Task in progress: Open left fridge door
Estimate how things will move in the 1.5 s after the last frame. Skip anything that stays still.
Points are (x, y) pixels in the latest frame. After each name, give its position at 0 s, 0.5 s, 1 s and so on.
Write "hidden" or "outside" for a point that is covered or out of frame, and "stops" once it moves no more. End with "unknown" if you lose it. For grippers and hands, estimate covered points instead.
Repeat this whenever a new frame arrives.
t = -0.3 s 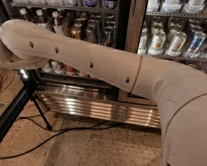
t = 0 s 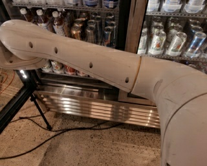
black-framed glass fridge door: (13, 79) (12, 74) (12, 72) (12, 71)

